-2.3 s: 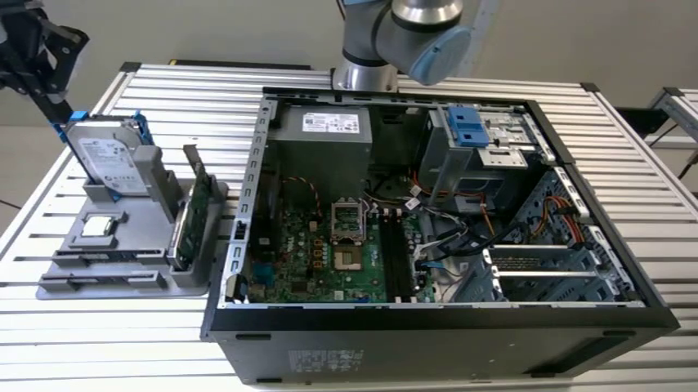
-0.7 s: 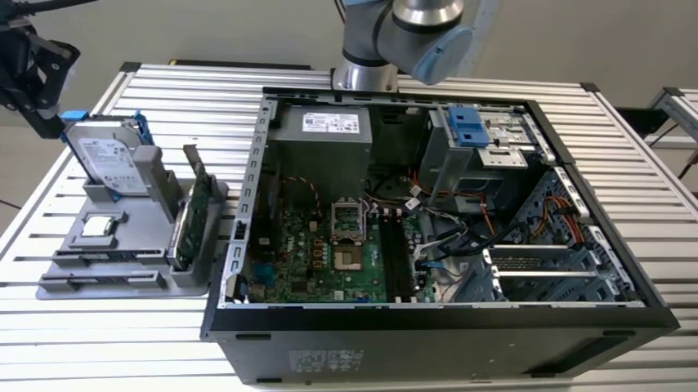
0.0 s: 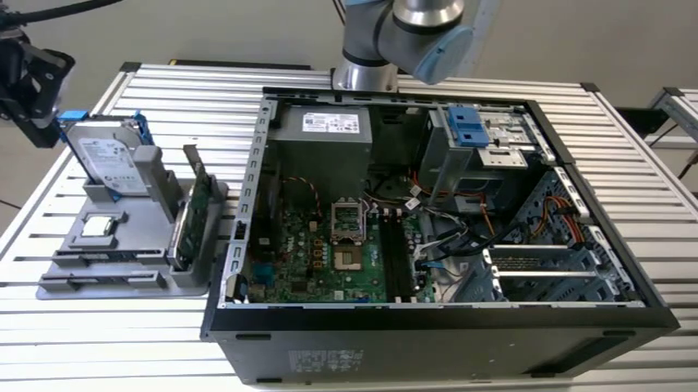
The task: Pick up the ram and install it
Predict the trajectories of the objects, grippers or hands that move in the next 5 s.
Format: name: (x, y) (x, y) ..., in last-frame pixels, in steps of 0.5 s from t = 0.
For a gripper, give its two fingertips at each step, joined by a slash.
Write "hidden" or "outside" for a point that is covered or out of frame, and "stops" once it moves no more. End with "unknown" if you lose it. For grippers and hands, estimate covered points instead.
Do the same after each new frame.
gripper: (46, 140)/(46, 140) (43, 146)/(43, 146) (40, 152)/(40, 152) (37, 158)/(37, 158) (34, 164)/(34, 164) (31, 169)/(31, 169) stops

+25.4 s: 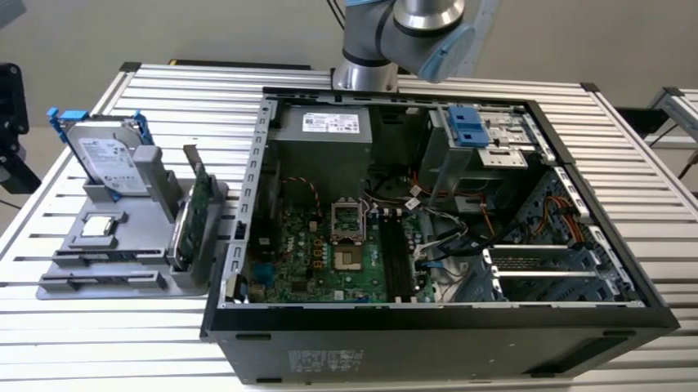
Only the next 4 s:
gripper: (23, 187)/(23, 187) (20, 187)/(20, 187) (20, 186)/(20, 186) (21, 185)/(21, 185) (21, 185)/(21, 185) (21, 185)/(21, 185) outside/(38, 143) stops

